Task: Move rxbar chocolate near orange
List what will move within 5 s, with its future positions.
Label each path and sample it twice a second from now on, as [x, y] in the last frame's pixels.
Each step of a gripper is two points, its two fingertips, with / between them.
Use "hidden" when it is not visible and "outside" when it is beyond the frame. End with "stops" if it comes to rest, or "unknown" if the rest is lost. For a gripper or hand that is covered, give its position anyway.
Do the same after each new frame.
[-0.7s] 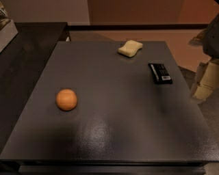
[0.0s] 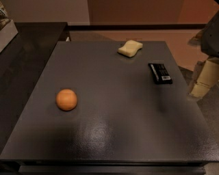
black rxbar chocolate bar: [160, 73] [160, 73] [160, 73] [160, 73] [160, 73] [160, 73] [160, 73] [160, 73] [160, 73] [160, 73] [155, 71]
robot gripper with beige fingers: [192, 98]/[191, 42] [177, 93]/[189, 47] [164, 87]/[185, 52] [153, 82]/[179, 57] [144, 78]/[173, 62] [143, 78]/[173, 64] [141, 78]/[172, 67] [142, 78]/[172, 69] [147, 77]/[169, 70] [152, 74]/[166, 69] [149, 72]/[161, 67]

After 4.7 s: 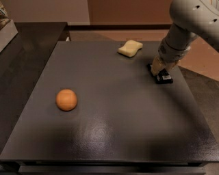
black rxbar chocolate bar: [160, 73] [153, 69] [145, 66] [137, 64] [126, 66] [117, 69] [108, 75] [101, 81] [96, 86] [94, 91] [94, 92]
robot gripper with beige fingers: [154, 74]/[166, 69] [147, 71]/[158, 66] [140, 67]/[151, 63] [132, 66]/[142, 61] [121, 68]/[131, 63] [112, 71]/[122, 66] [103, 77]/[113, 71] [95, 83]/[106, 77] [89, 89]/[101, 82] [88, 92]/[101, 84] [87, 94]/[101, 85]

